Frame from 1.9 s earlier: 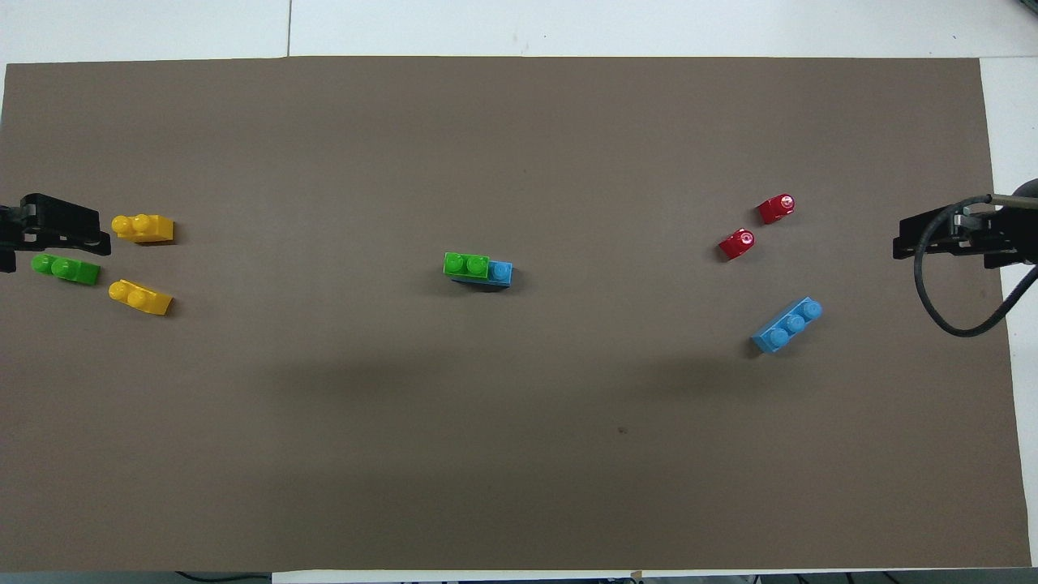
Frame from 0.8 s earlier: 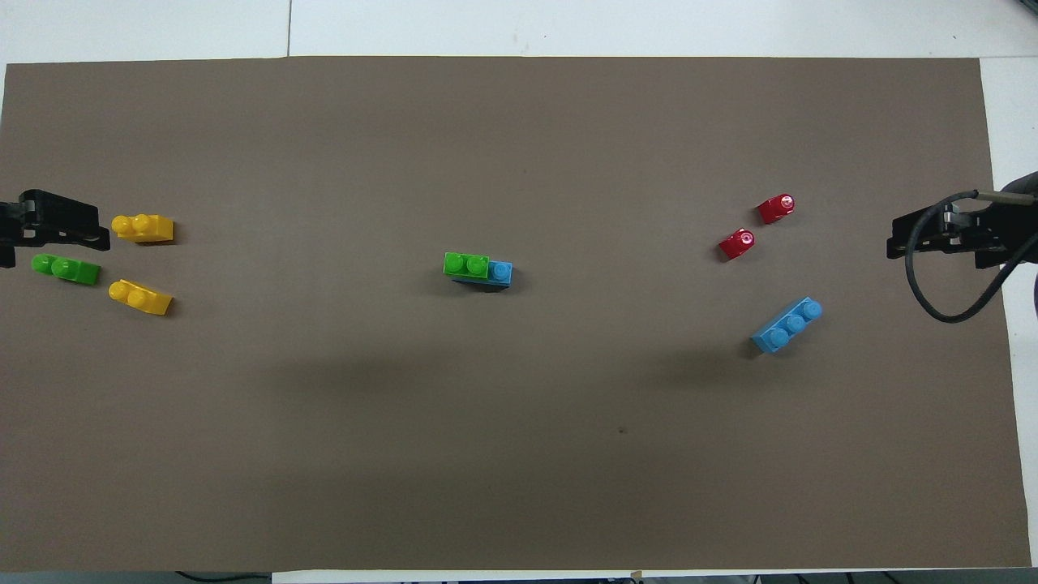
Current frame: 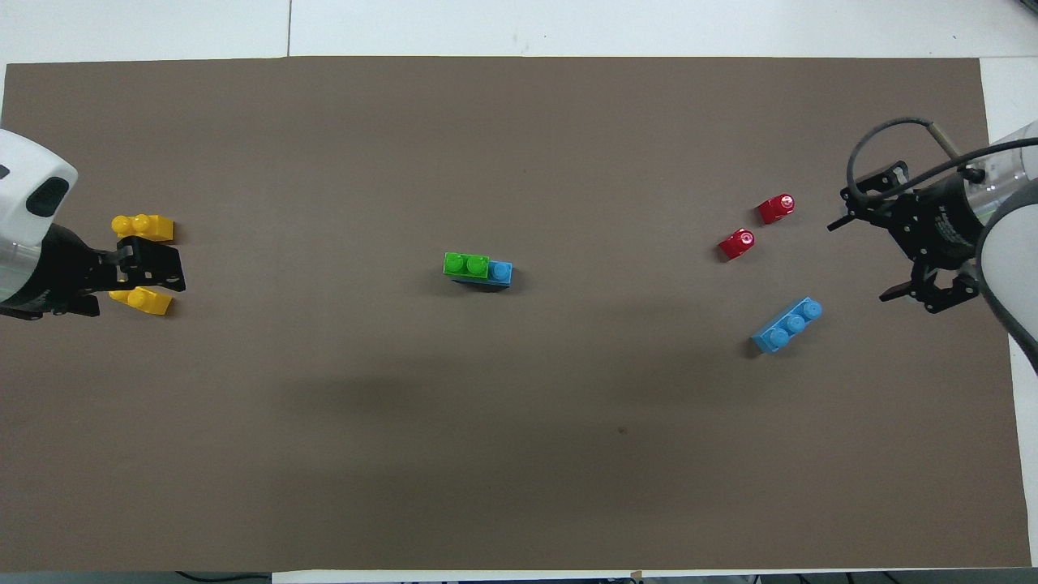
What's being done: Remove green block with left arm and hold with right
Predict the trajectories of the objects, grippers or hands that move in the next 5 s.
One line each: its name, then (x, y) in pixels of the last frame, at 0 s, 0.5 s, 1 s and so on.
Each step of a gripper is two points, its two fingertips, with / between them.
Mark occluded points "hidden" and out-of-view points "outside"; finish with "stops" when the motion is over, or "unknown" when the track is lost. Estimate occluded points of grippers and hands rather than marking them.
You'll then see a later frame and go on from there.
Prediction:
robot's left gripper: (175, 280)/(94, 304) (246, 276)/(187, 333) (292, 262)/(263, 332) (341, 275)/(324, 346) (379, 274)/(378, 343) (398, 257)/(398, 324) (417, 248)/(421, 313) (422, 238)/(428, 302) (430, 234)/(439, 295) (440, 225)/(448, 285) (442, 220)/(452, 279)
robot's right gripper: (885, 291)/(835, 227) (780, 273)/(761, 199) (697, 255)/(682, 187) (620, 260)/(607, 197) (588, 276)/(574, 216) (548, 290)/(536, 233) (524, 283)/(520, 226) (506, 291)/(502, 233) (498, 292)/(496, 237) (498, 293)/(496, 238) (489, 285)/(488, 252)

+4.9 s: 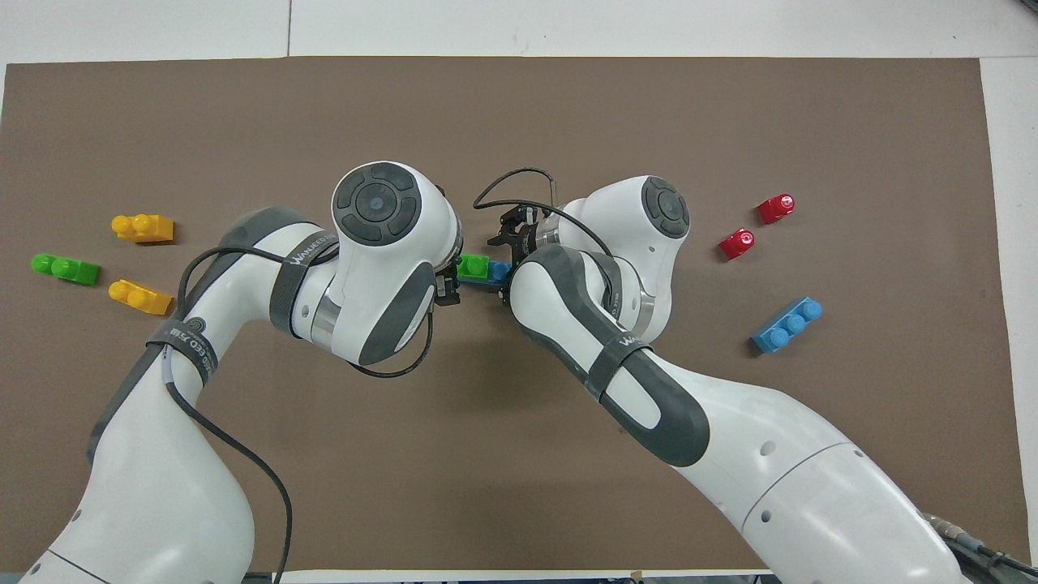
green block: (467, 264) (467, 262) (467, 261) (467, 261) (468, 259) (463, 255) (453, 250) (426, 247) (344, 250) (255, 254) (202, 255)
long blue block: (483, 273) (482, 269) (482, 268) (482, 268) (482, 266) (481, 264) (479, 263) (477, 263) (524, 239) (594, 223) (655, 241)
robot's left gripper: (442, 221)/(451, 280) (442, 221)/(452, 280) (445, 223)/(456, 281) (447, 225)/(458, 282) (455, 243)/(461, 273) (457, 248)/(461, 270) (452, 245)/(455, 268) (408, 237)/(411, 262) (339, 240)/(333, 266) (249, 237)/(236, 262) (197, 234)/(183, 257)
robot's right gripper: (494, 289)/(493, 243) (487, 276)/(487, 256) (487, 276)/(487, 255) (487, 275)/(487, 255) (487, 274)/(487, 254) (488, 272)/(487, 252) (486, 273)/(486, 252) (486, 273)/(485, 253) (493, 261)/(493, 240) (620, 229)/(617, 205) (666, 261)/(658, 238)

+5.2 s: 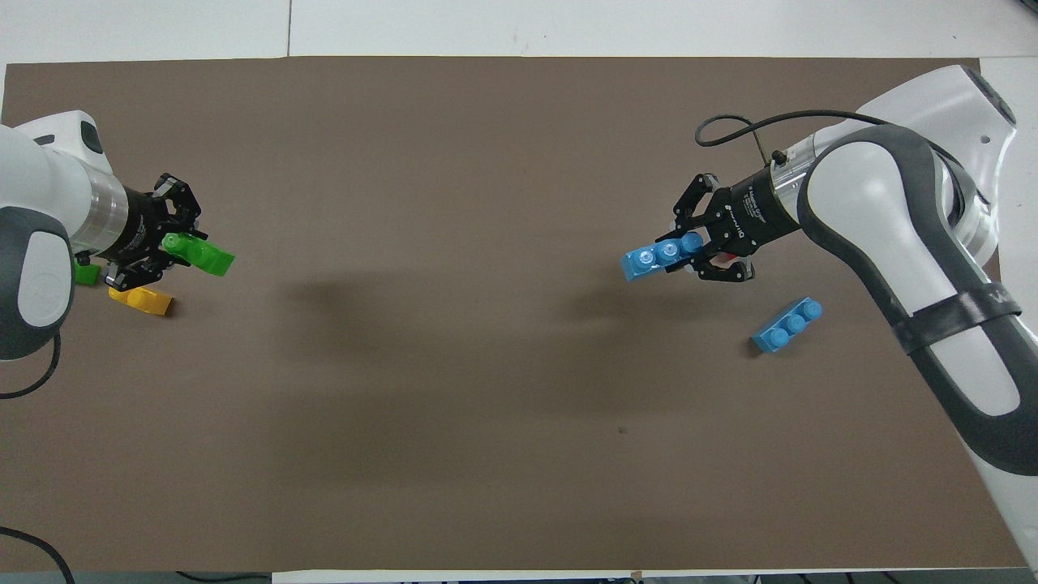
green block: (196, 253) (198, 266) (204, 263) (211, 260) stops
long blue block: (663, 255) (722, 281) (729, 302) (740, 296) (745, 290) (740, 289) (734, 290) (725, 289) stops
robot's left gripper: (196, 237)/(182, 259) (199, 245)/(184, 266) (204, 243)/(191, 263) (210, 240)/(197, 259) (217, 241)/(205, 258) (214, 242)/(201, 260) (221, 233)/(193, 268) (217, 223)/(178, 267) (170, 192)/(118, 237) (125, 199)/(50, 231) (106, 232)/(17, 248)
robot's right gripper: (678, 276)/(668, 253) (728, 288)/(719, 266) (734, 308)/(724, 288) (745, 308)/(735, 287) (752, 297)/(742, 276) (745, 295)/(735, 275) (738, 297)/(728, 277) (735, 298)/(724, 275) (748, 308)/(724, 257) (730, 300)/(706, 246) (743, 277)/(720, 216)

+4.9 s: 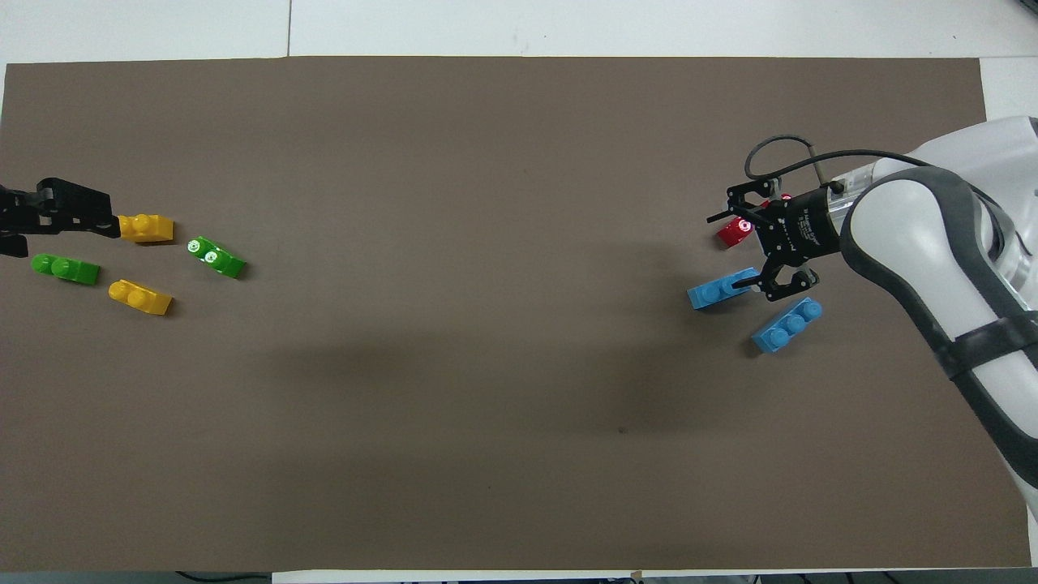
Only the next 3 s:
robot's left gripper: (109, 228)/(21, 246) (113, 248)/(20, 259) (108, 257)/(15, 269) (108, 253)/(15, 266) (109, 253)/(15, 265) (110, 248)/(16, 261) (112, 244)/(19, 256)
robot's right gripper: (735, 281)/(713, 221) (791, 247)/(761, 184) (907, 228)/(851, 172) (894, 242)/(822, 220) (930, 253)/(852, 247) (940, 253)/(861, 246) (960, 257)/(876, 252)

